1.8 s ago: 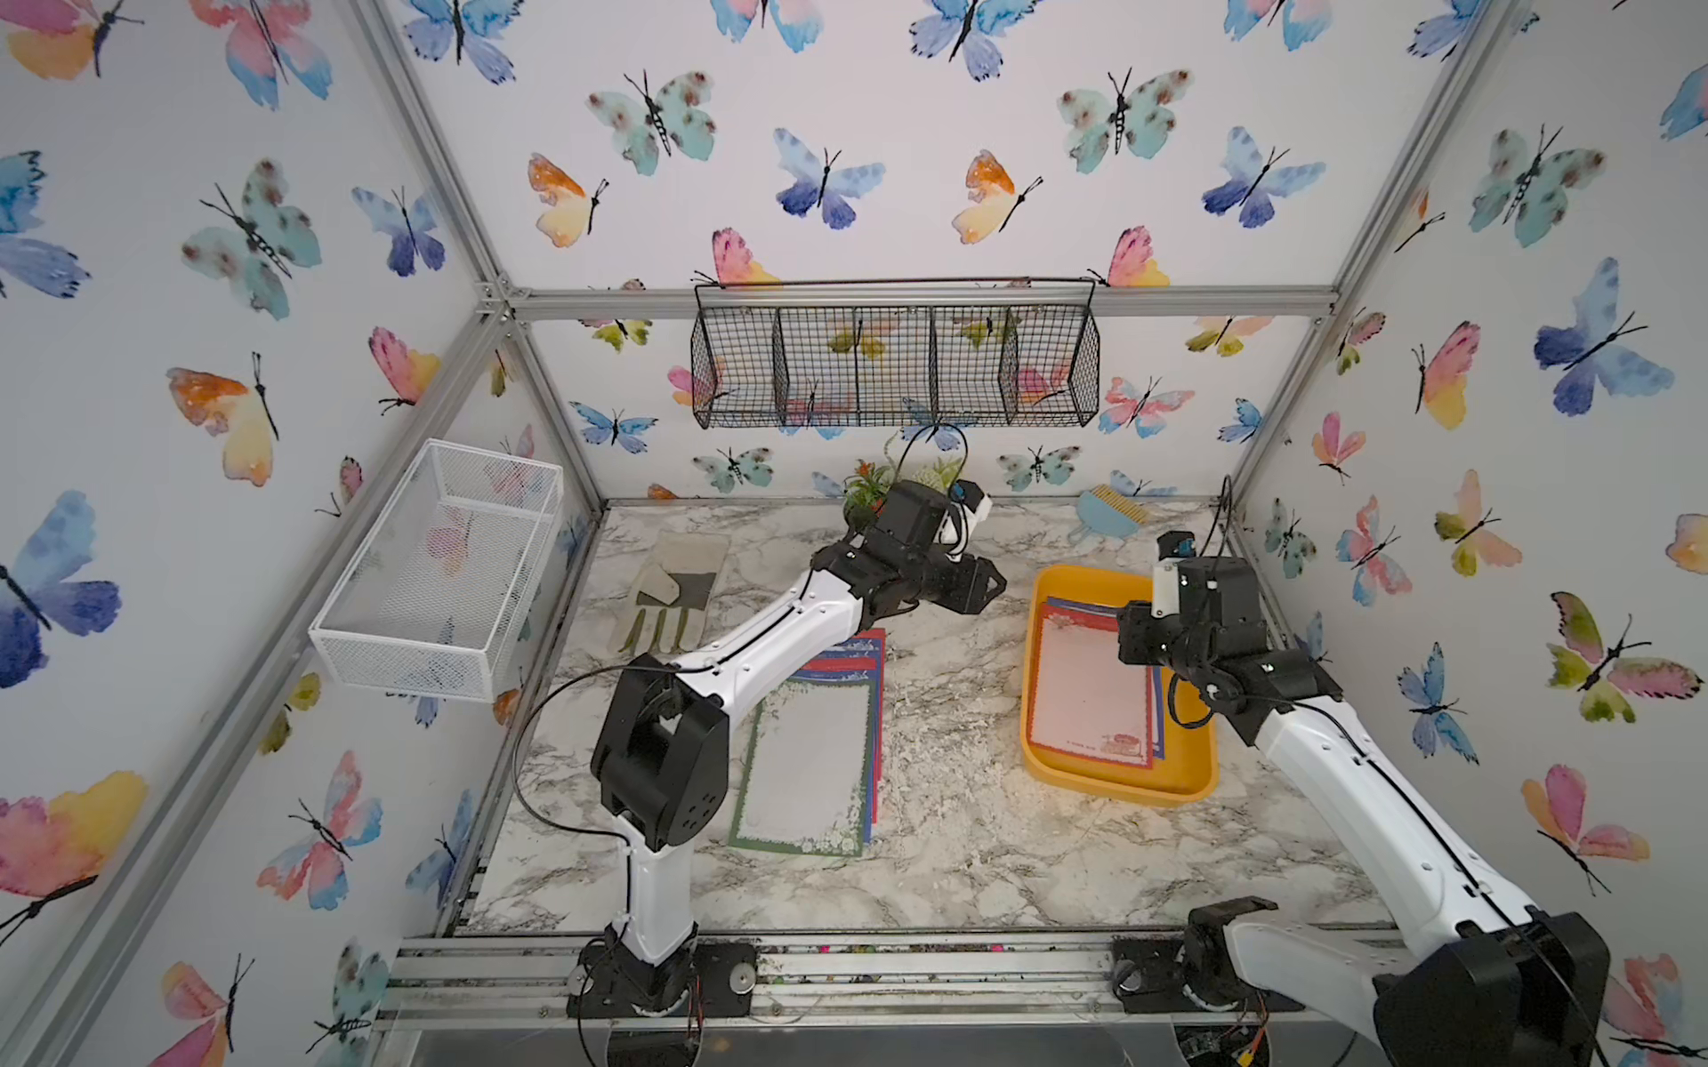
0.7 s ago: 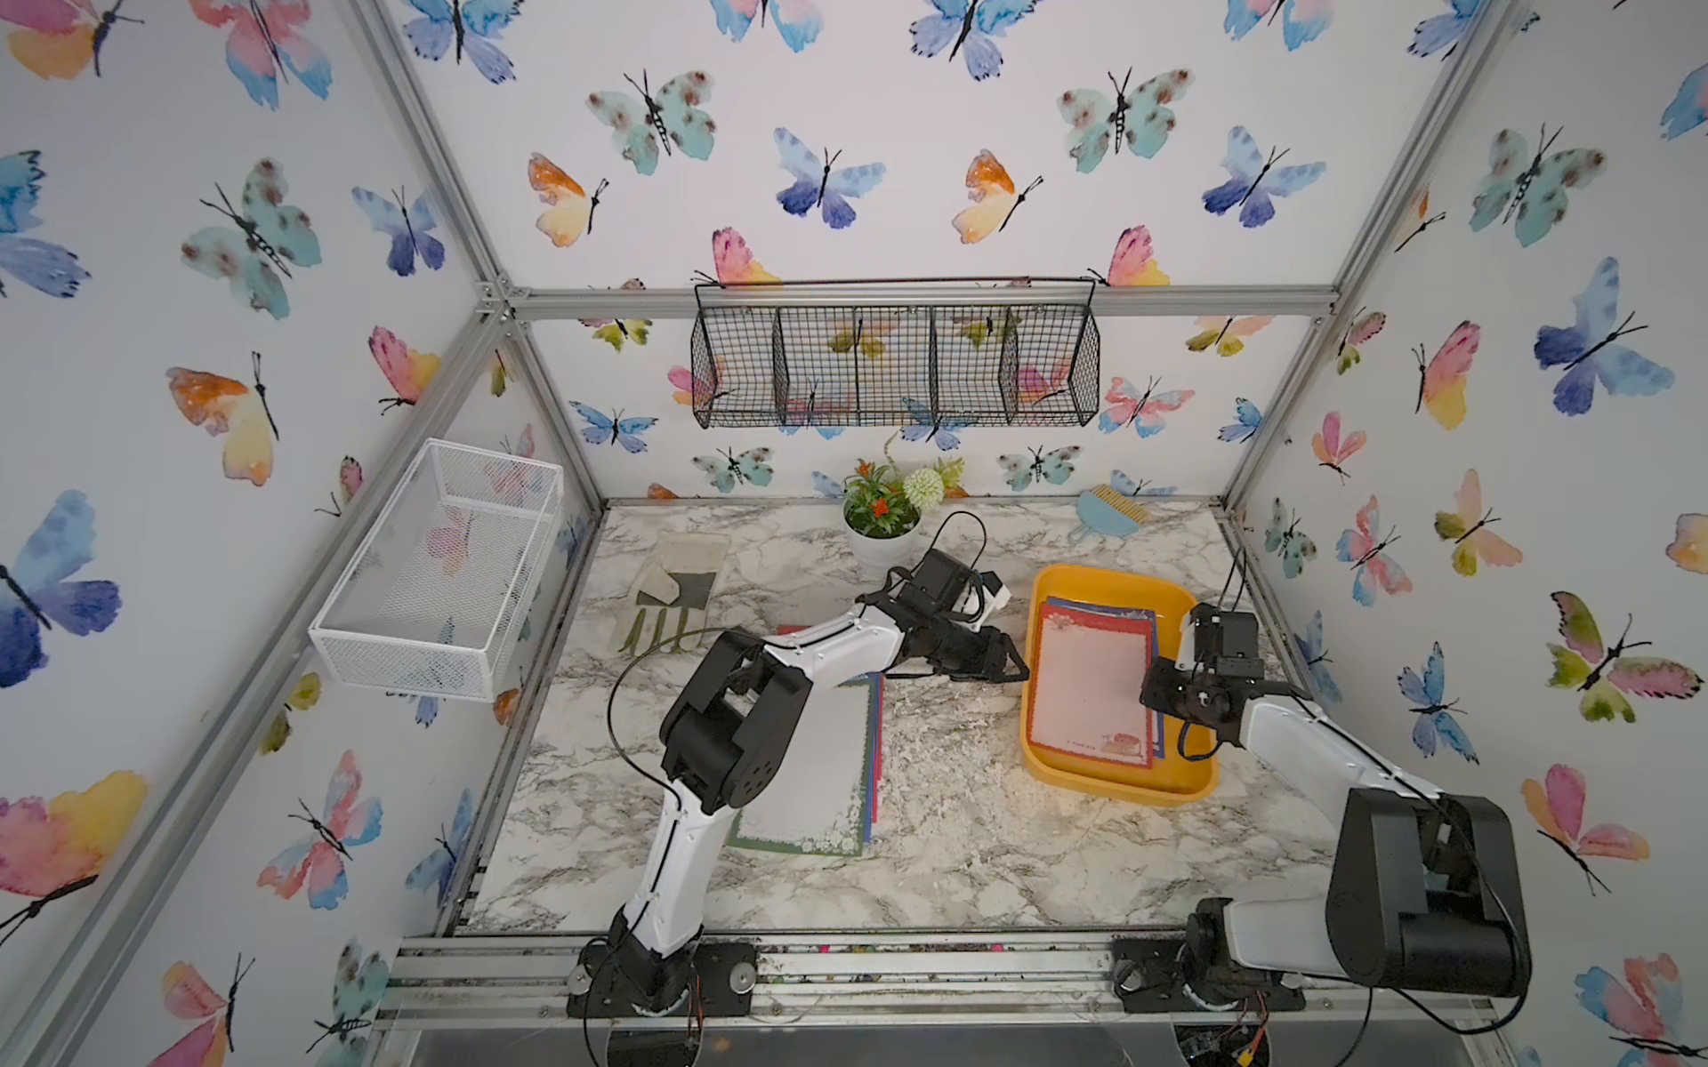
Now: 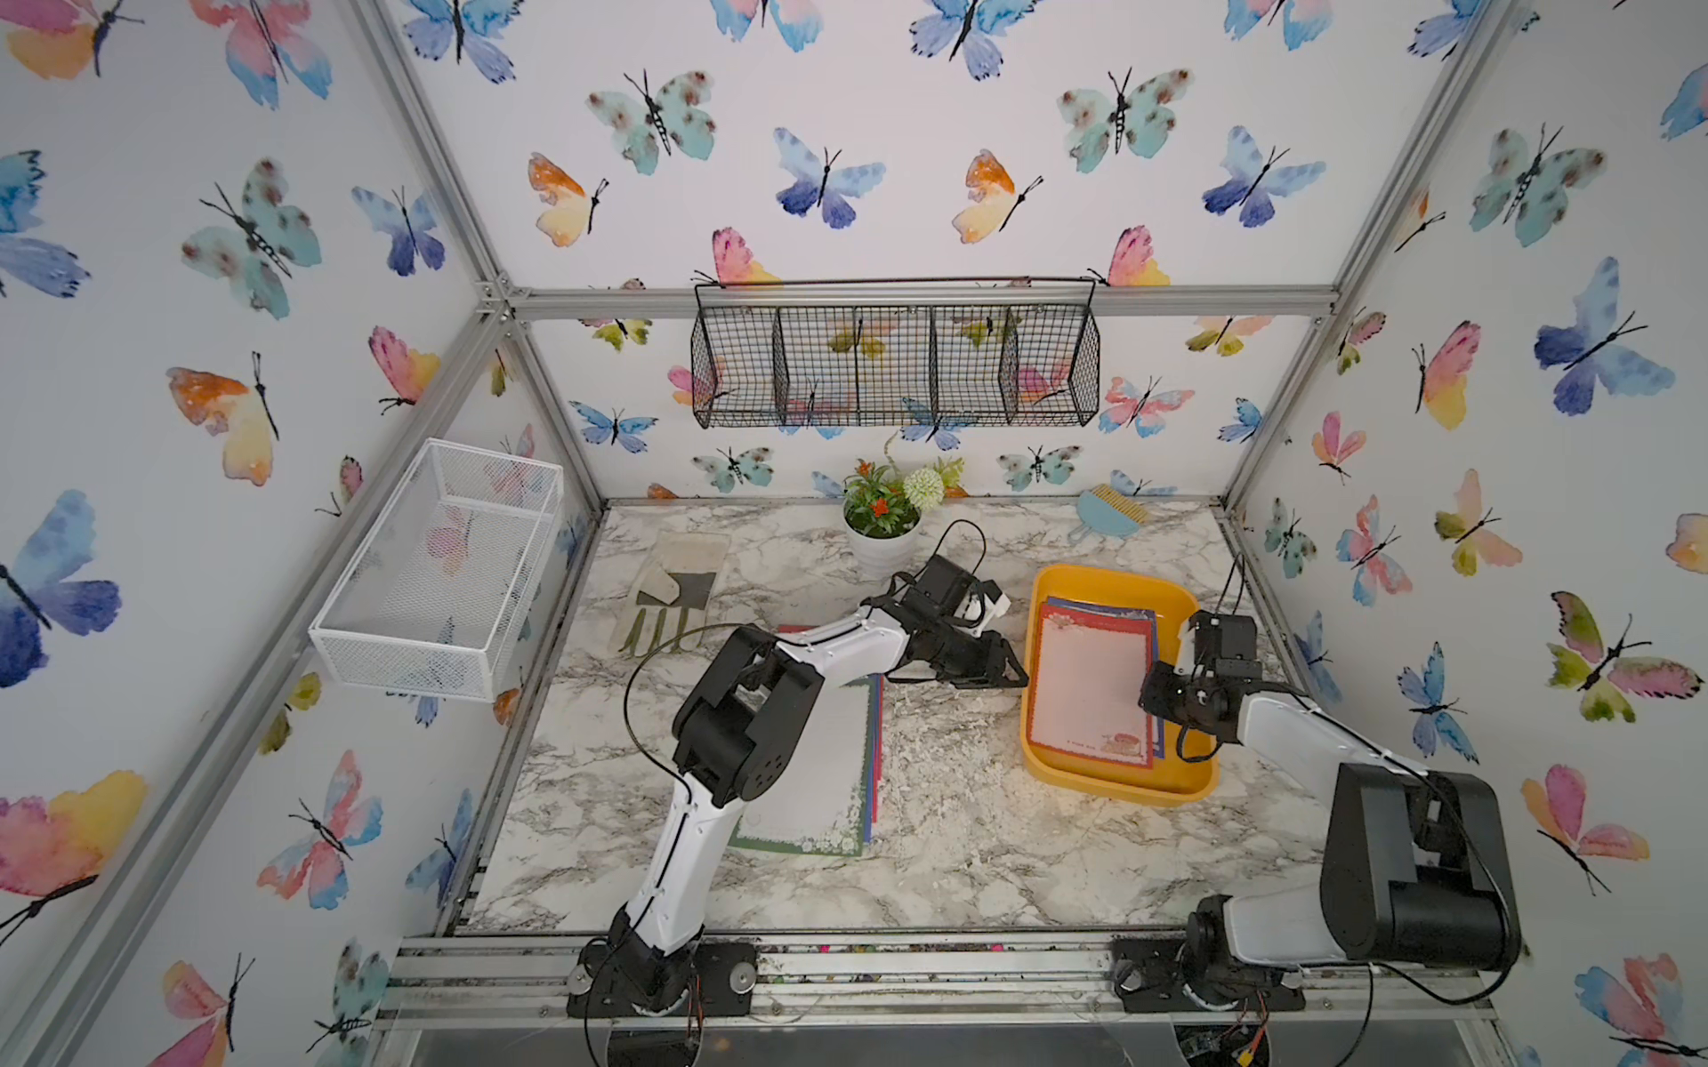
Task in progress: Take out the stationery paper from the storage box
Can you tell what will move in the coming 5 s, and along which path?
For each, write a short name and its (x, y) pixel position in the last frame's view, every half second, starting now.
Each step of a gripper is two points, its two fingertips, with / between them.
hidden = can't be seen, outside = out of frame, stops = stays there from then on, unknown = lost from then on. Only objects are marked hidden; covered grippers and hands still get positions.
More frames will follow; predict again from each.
red-bordered stationery sheet: (1092, 686) (1090, 684) (1087, 682) (1080, 679) (1078, 675) (1078, 677) (1078, 678) (1087, 669) (1142, 618) (1094, 520) (965, 480)
robot's left gripper: (1010, 683)/(1028, 682) (1012, 684)/(1028, 683) (1015, 684)/(1030, 682) (1019, 685)/(1034, 683) (1024, 685)/(1034, 684) (1027, 689)/(1037, 688) (1029, 689)/(1036, 688) (1019, 691)/(1042, 688) (976, 614)/(1004, 611) (884, 513)/(916, 518) (843, 475)/(875, 489)
robot's right gripper: (1143, 690)/(1156, 696) (1137, 697)/(1150, 703) (1136, 698)/(1141, 700) (1125, 691)/(1128, 692) (1116, 678)/(1120, 681) (1099, 680)/(1106, 686) (1096, 687)/(1105, 694) (1111, 688)/(1112, 688) (1162, 631)/(1163, 631) (1134, 529)/(1134, 529) (989, 494)/(990, 494)

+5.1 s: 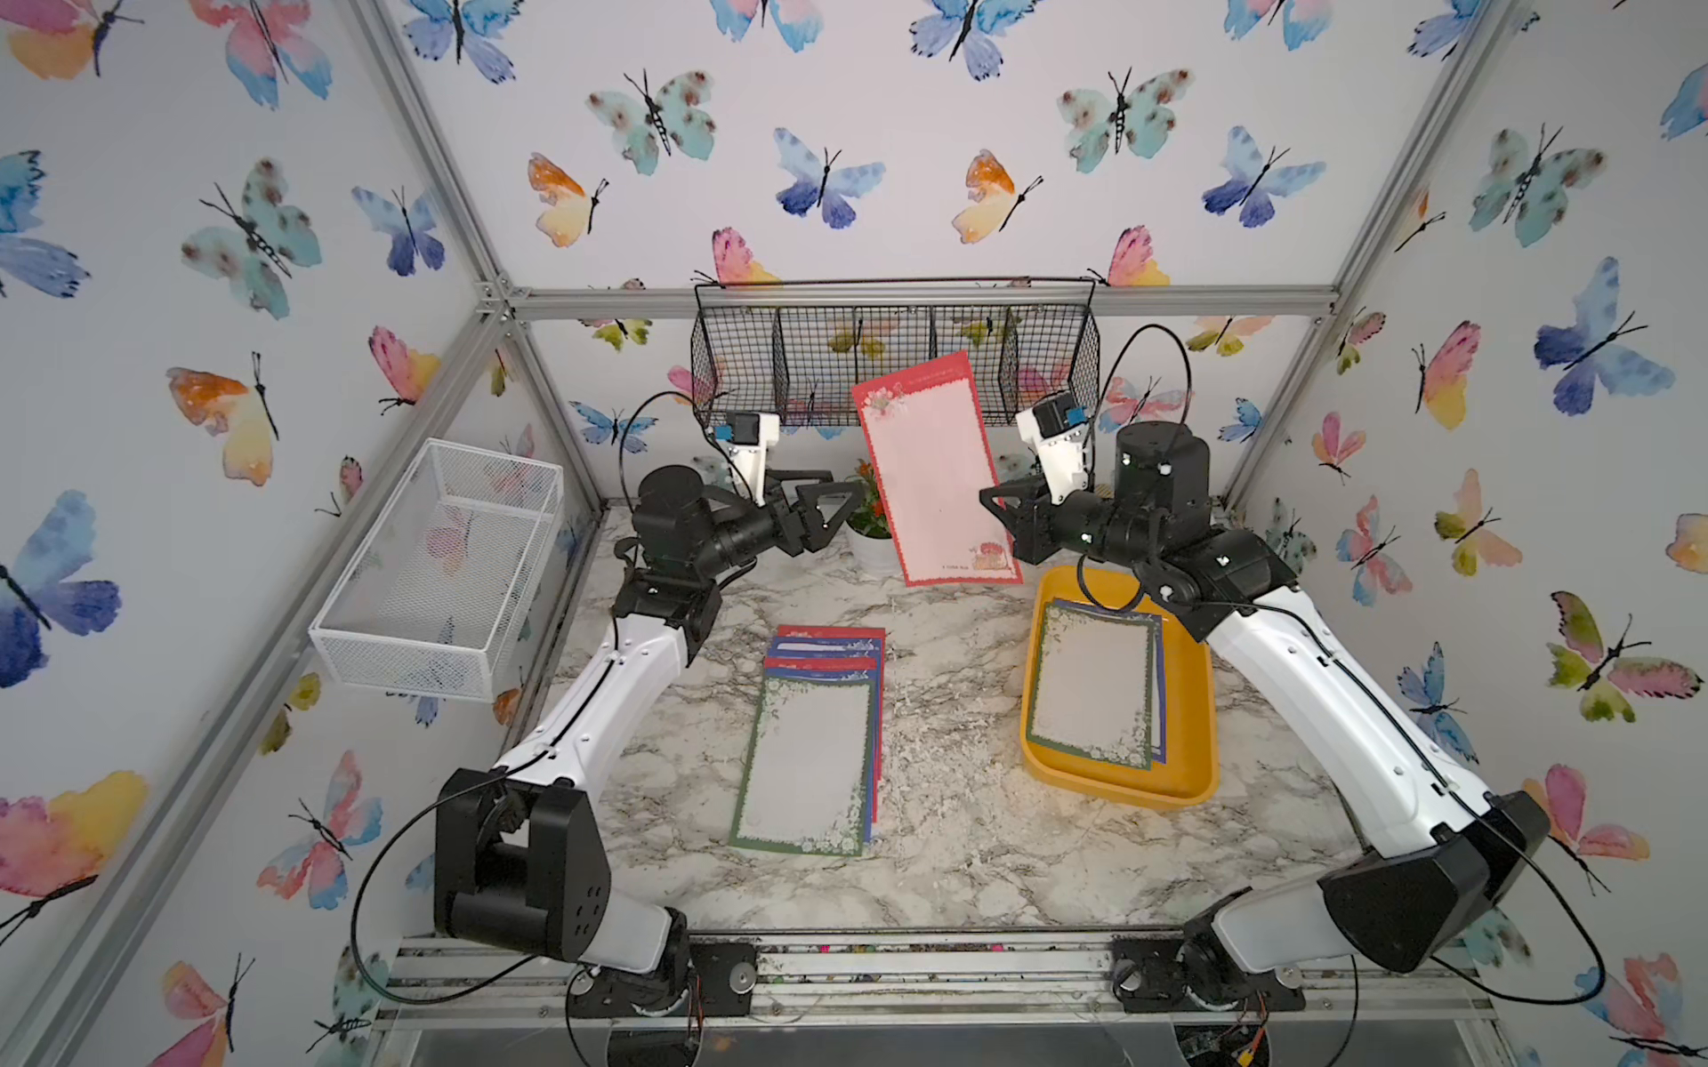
red-bordered stationery sheet: (937, 475) (897, 472) (893, 479) (891, 485) (889, 503) (874, 596) (842, 700) (820, 739) (815, 755) stops
robot's left gripper: (832, 476)/(861, 487) (843, 480)/(858, 489) (855, 480)/(857, 484) (857, 484)/(857, 484) (860, 499)/(860, 499) (844, 578)/(844, 578) (818, 689)/(818, 689) (799, 722)/(799, 722) (793, 736)/(793, 735) (783, 743)/(784, 743) (780, 746)/(785, 744)
robot's right gripper: (979, 493)/(980, 493) (957, 493)/(957, 493) (953, 504)/(953, 503) (952, 503)/(953, 502) (970, 506)/(995, 490) (981, 541)/(1009, 525) (979, 561)/(1003, 545) (982, 580)/(1001, 567) stops

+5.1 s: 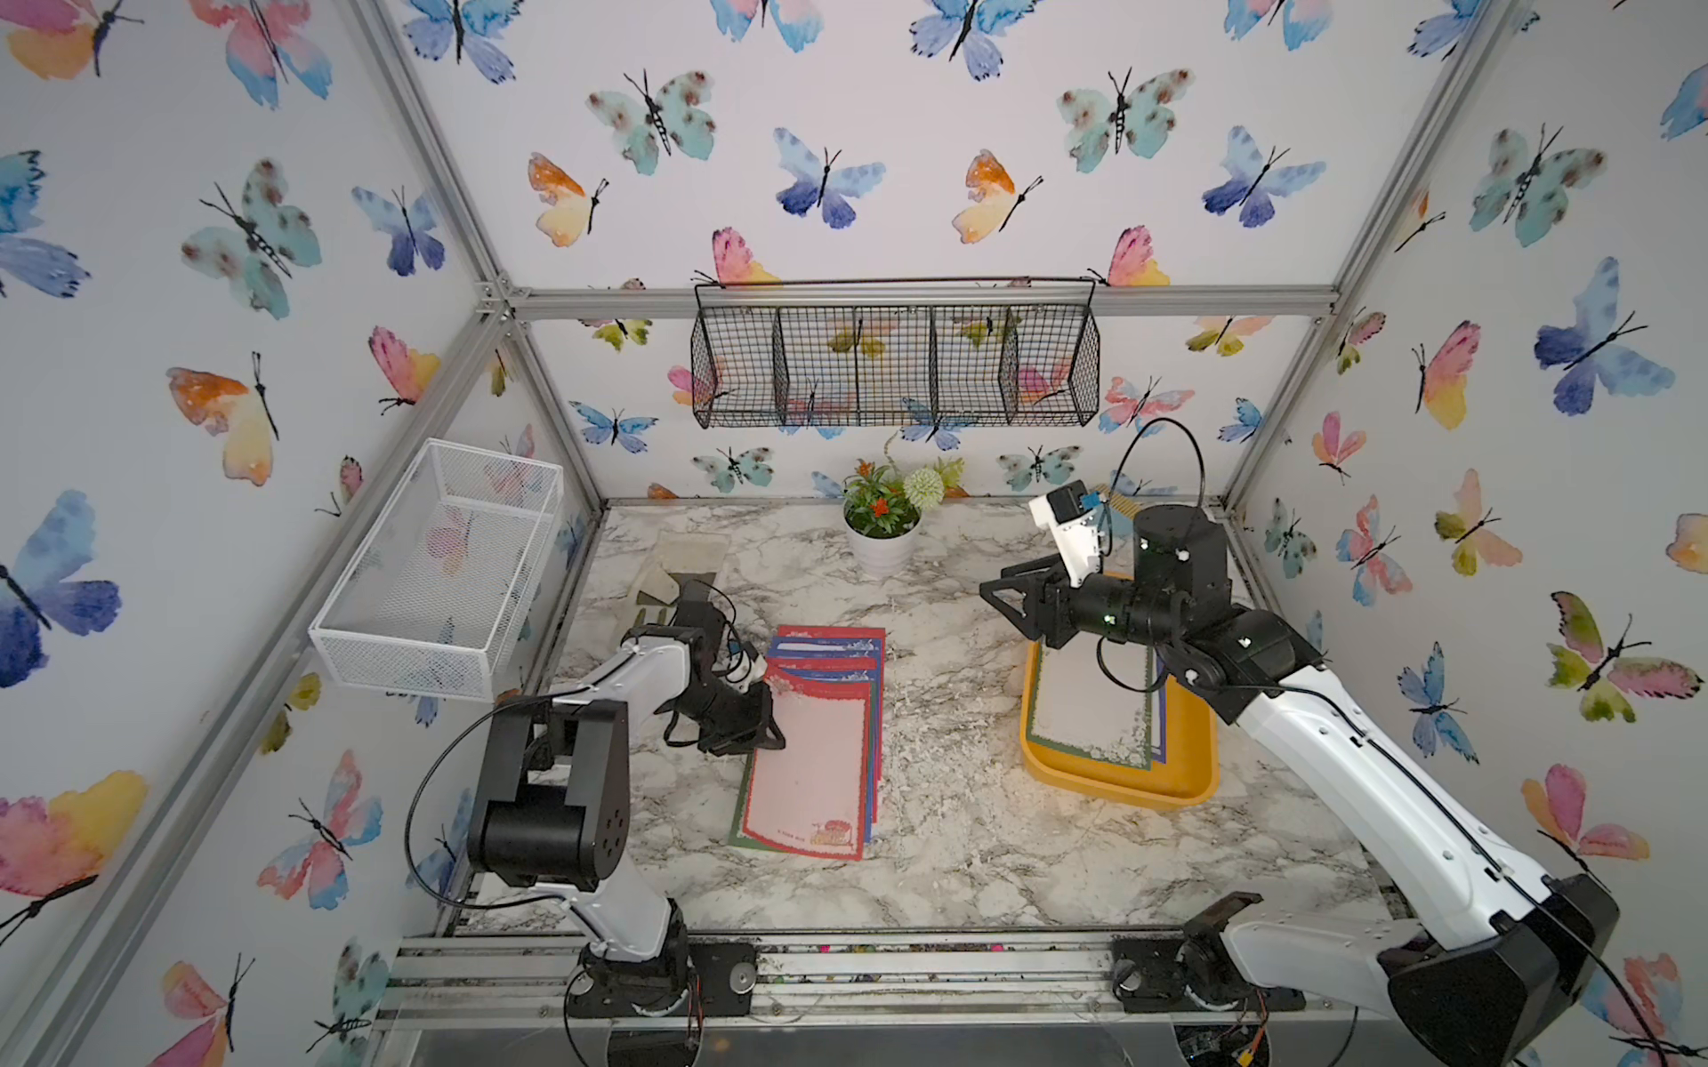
robot's left gripper: (779, 747)/(786, 744) (759, 753)/(786, 744) (737, 746)/(773, 737) (724, 656)/(760, 651) (833, 534)/(871, 541) (939, 529)/(974, 545) (991, 593)/(1022, 602) (1008, 635)/(1038, 643) (1008, 643)/(1038, 650) stops
robot's right gripper: (978, 588)/(998, 575) (978, 592)/(998, 580) (981, 593)/(1002, 581) (999, 588)/(1026, 579) (1054, 588)/(1087, 581) (1128, 590)/(1161, 591) (1161, 632)/(1183, 638) (1153, 632)/(1176, 639) (1147, 645)/(1171, 652) (1144, 654)/(1170, 662) (1142, 660)/(1168, 670)

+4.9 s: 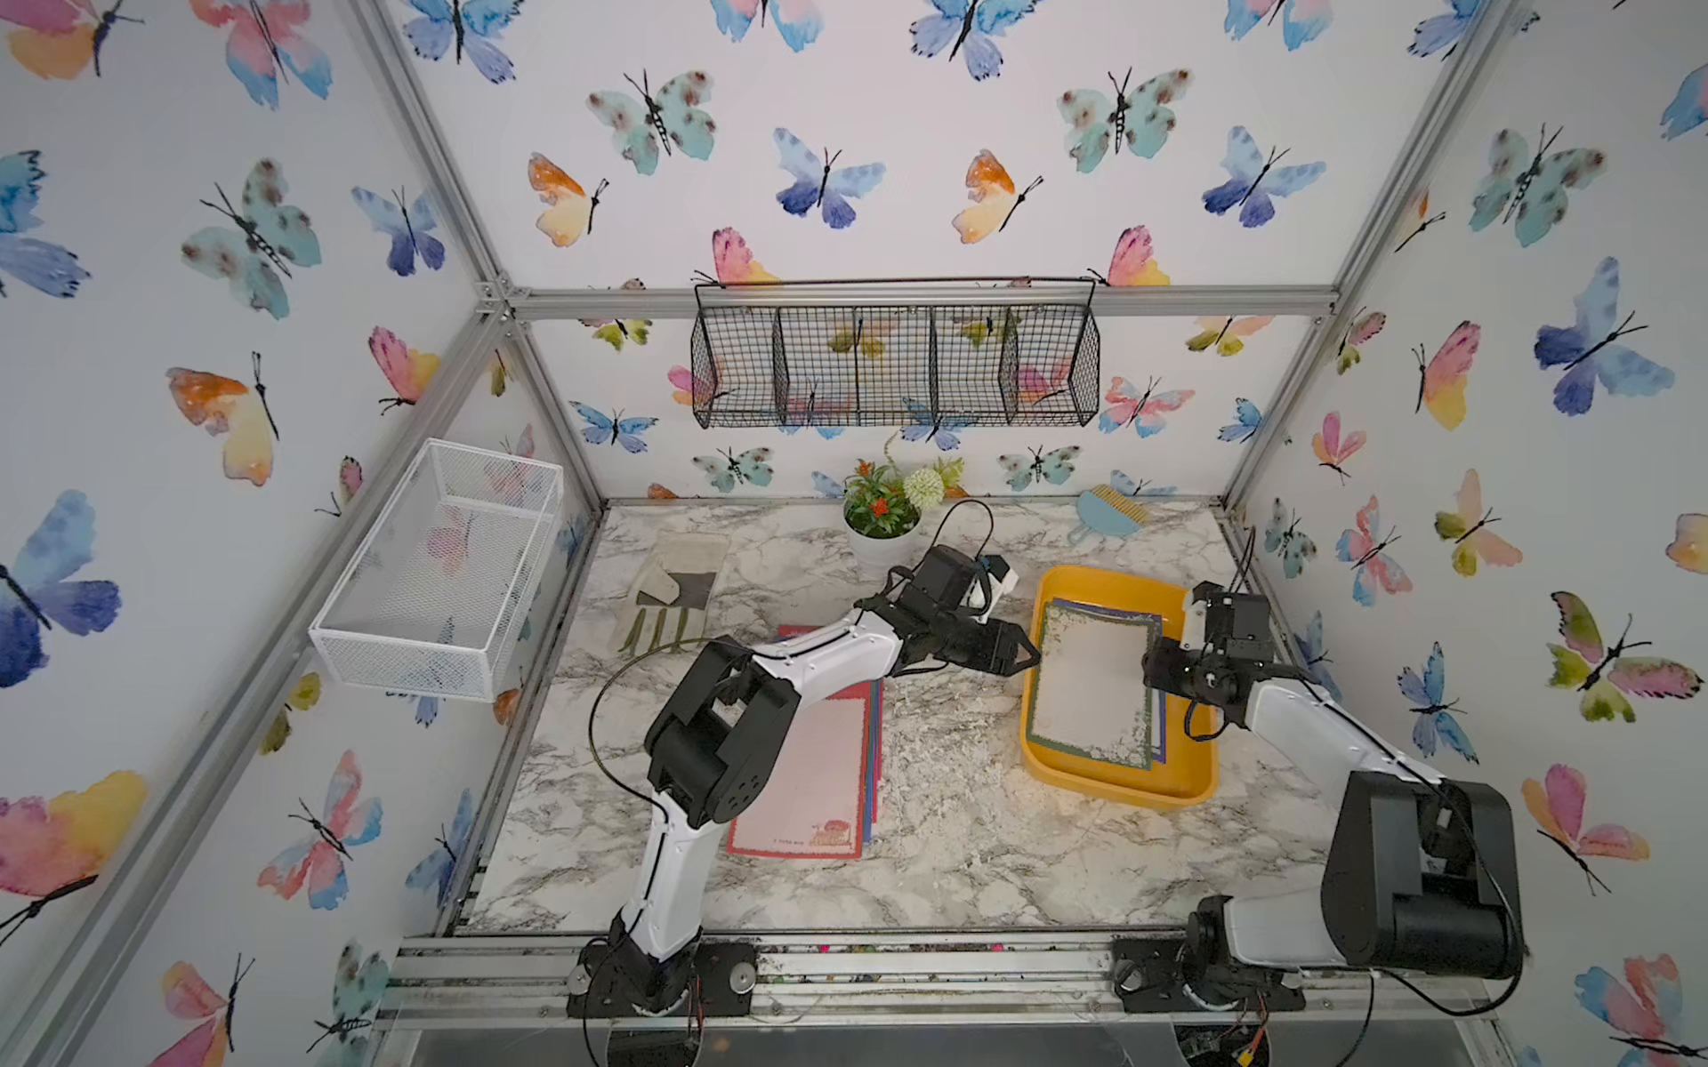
robot's left gripper: (1010, 653)/(1038, 659) (1009, 664)/(1037, 669) (1009, 671)/(1036, 675) (1009, 680)/(1036, 683) (1010, 682)/(1037, 684) (1012, 687)/(1038, 689) (1013, 690)/(1039, 692) stops
robot's right gripper: (1143, 659)/(1169, 668) (1133, 675)/(1158, 685) (1129, 679)/(1153, 690) (1125, 678)/(1154, 691) (1125, 680)/(1153, 692) (1121, 683)/(1144, 694) (1109, 682)/(1129, 692) (1102, 680)/(1118, 691) (1098, 666)/(1112, 677) (1091, 659)/(1104, 670) (1087, 657)/(1099, 670)

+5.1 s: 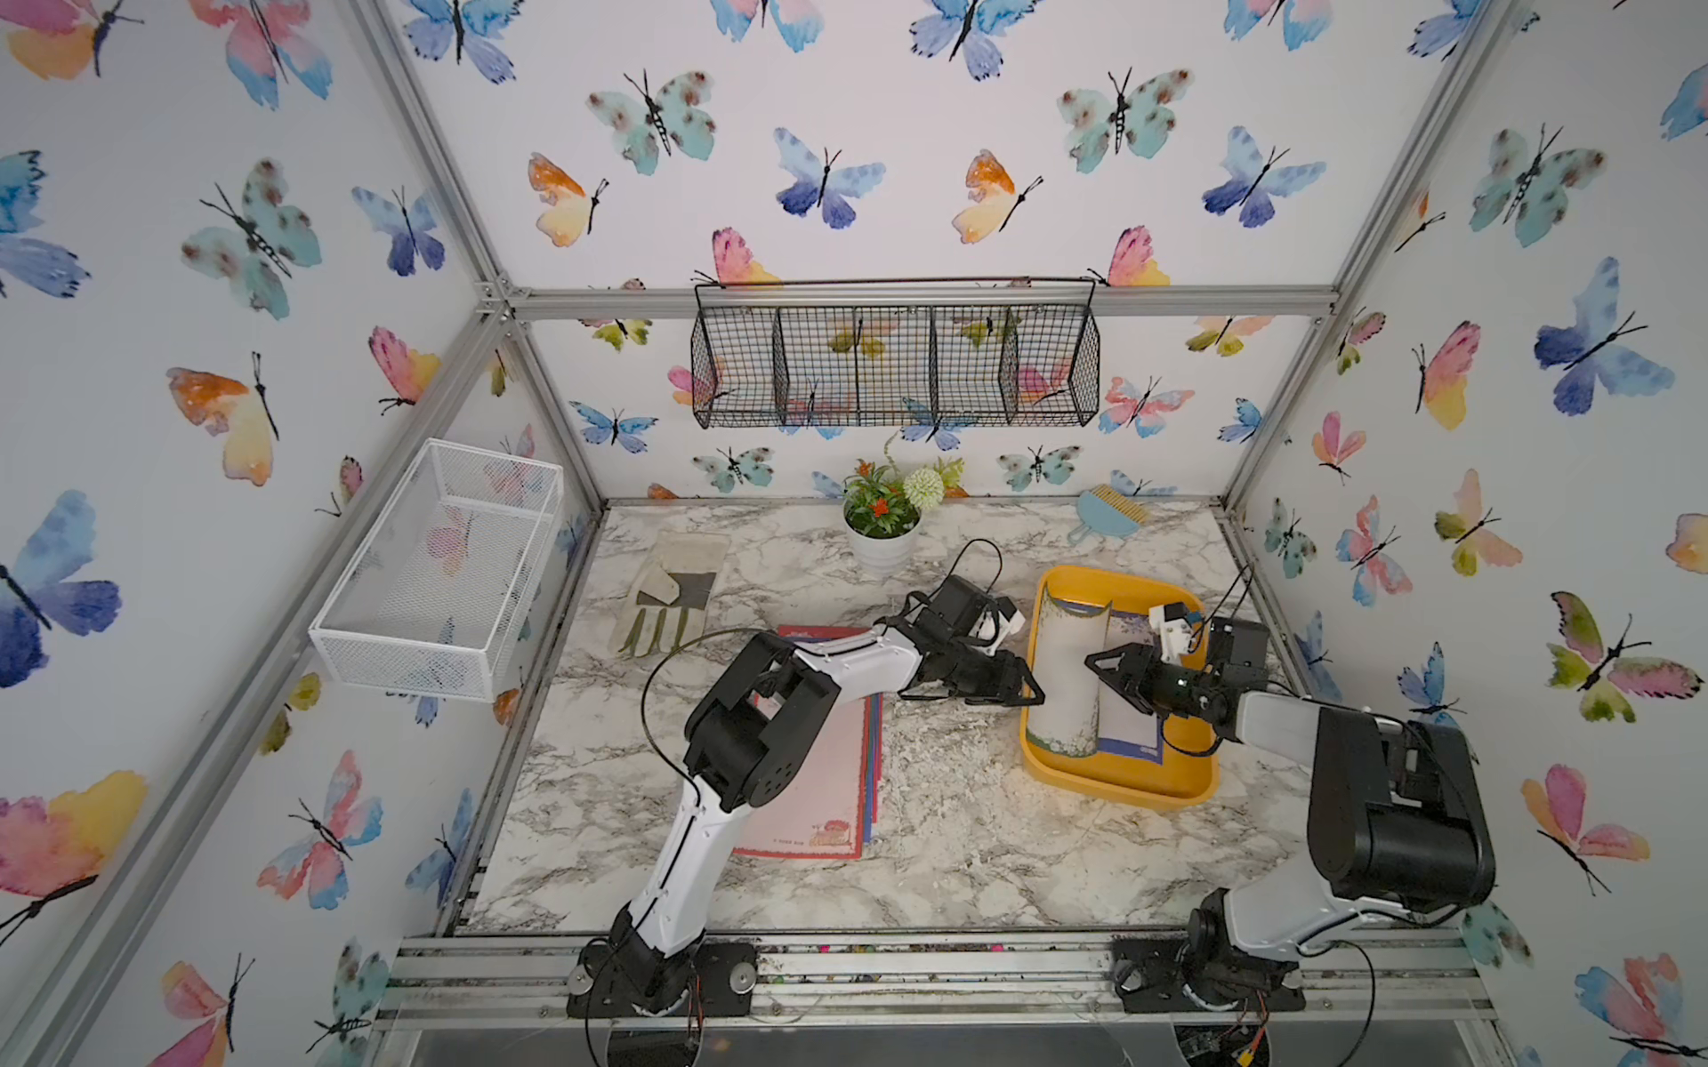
green-bordered stationery sheet: (1067, 675) (1073, 678) (1077, 676) (1099, 658) (1121, 640) (1145, 595) (1049, 528) (969, 507) stops
robot's left gripper: (1020, 699)/(1043, 699) (1020, 700)/(1044, 701) (1019, 702)/(1045, 702) (1018, 700)/(1046, 701) (1015, 656)/(1046, 661) (949, 570)/(982, 579) (842, 468)/(888, 486) (889, 483)/(903, 515) (914, 508)/(916, 527) (928, 516)/(927, 532) (929, 525)/(929, 526)
robot's right gripper: (1086, 658)/(1098, 672) (1085, 674)/(1096, 688) (1096, 681)/(1100, 686) (1110, 681)/(1110, 682) (1155, 643)/(1155, 643) (1152, 585)/(1153, 585) (1076, 537)/(1076, 537) (1022, 522)/(1022, 522) (1018, 529)/(1018, 529) (1028, 533)/(1028, 532) (1033, 530)/(1034, 529)

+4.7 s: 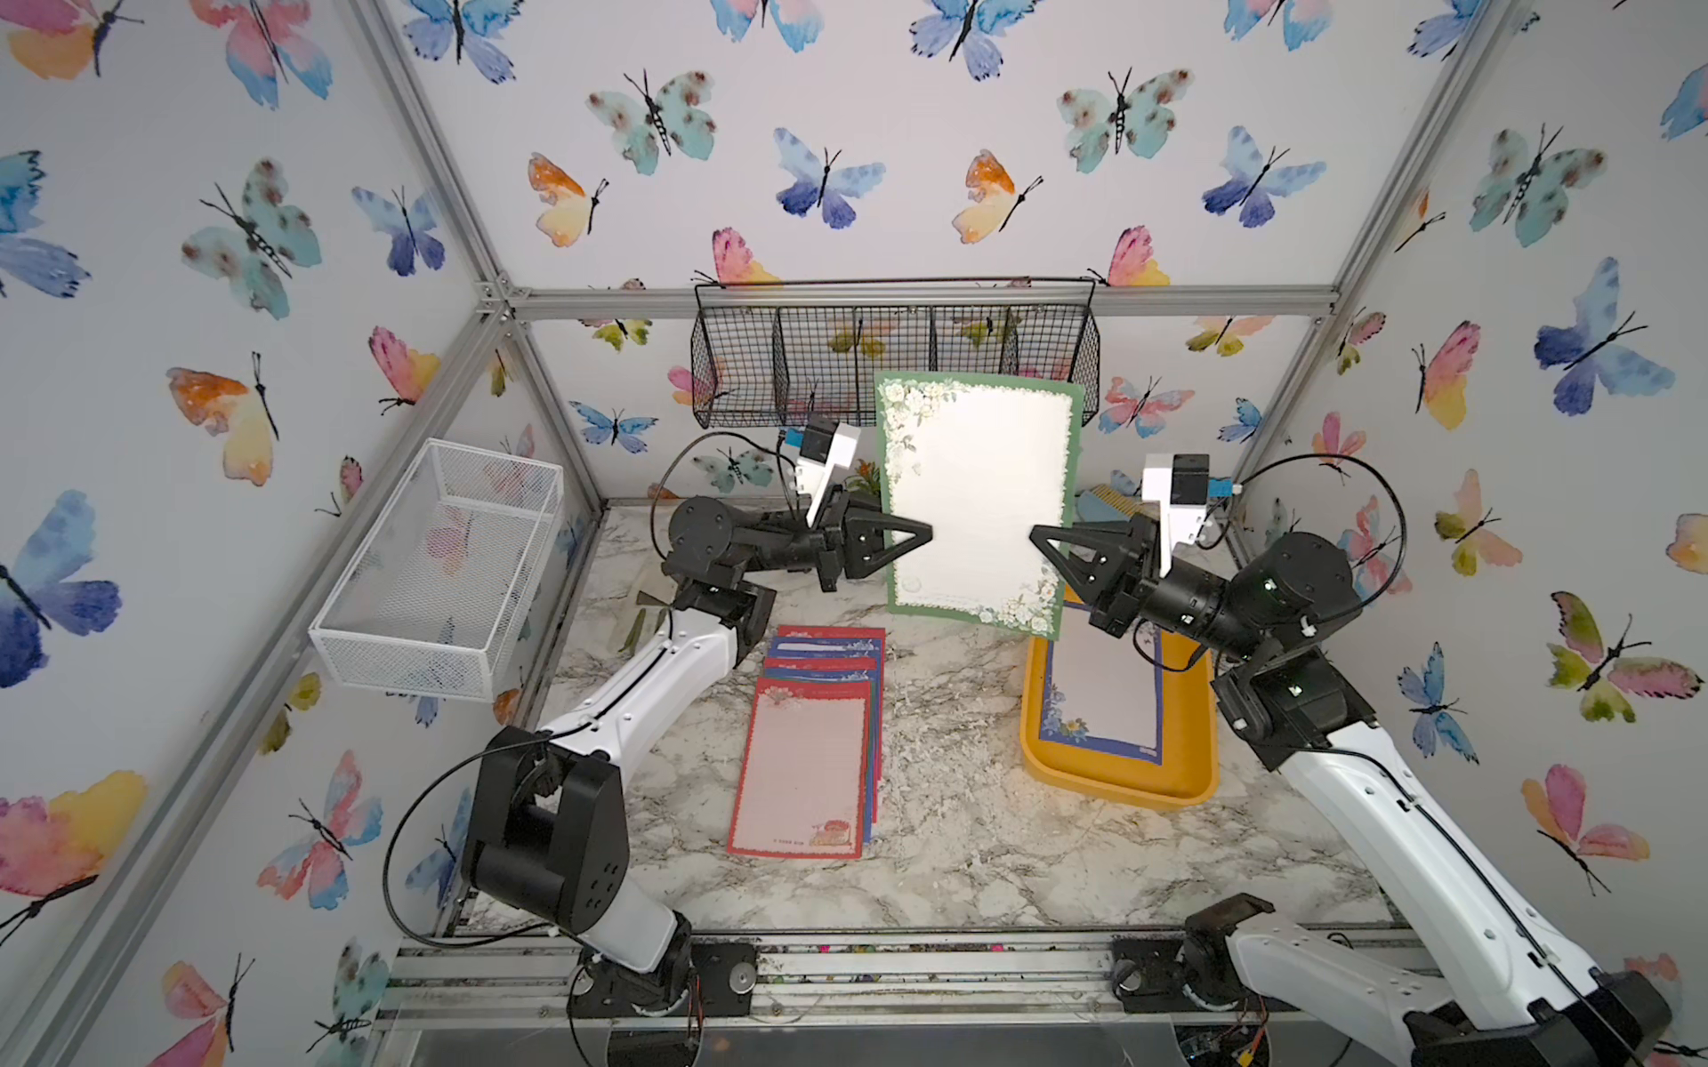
green-bordered stationery sheet: (977, 509) (966, 522) (956, 534) (931, 568) (866, 670) (830, 727) (810, 749) (803, 756) stops
robot's left gripper: (930, 522)/(929, 528) (928, 528)/(928, 528) (931, 533)/(931, 533) (886, 578)/(887, 578) (845, 671)/(845, 671) (798, 724)/(799, 724) (783, 747)/(784, 747) (769, 756)/(774, 755) (743, 763)/(767, 757) (719, 733)/(749, 727) (808, 622)/(840, 624)
robot's right gripper: (1032, 530)/(1032, 530) (1035, 534)/(1038, 529) (1049, 541)/(1072, 515) (1056, 549)/(1084, 526) (1045, 571)/(1072, 550) (1053, 582)/(1085, 562) (1053, 593)/(1086, 576) (1052, 593)/(1086, 577) (1052, 595)/(1088, 579) (1057, 600)/(1100, 592) (1094, 613)/(1147, 611)

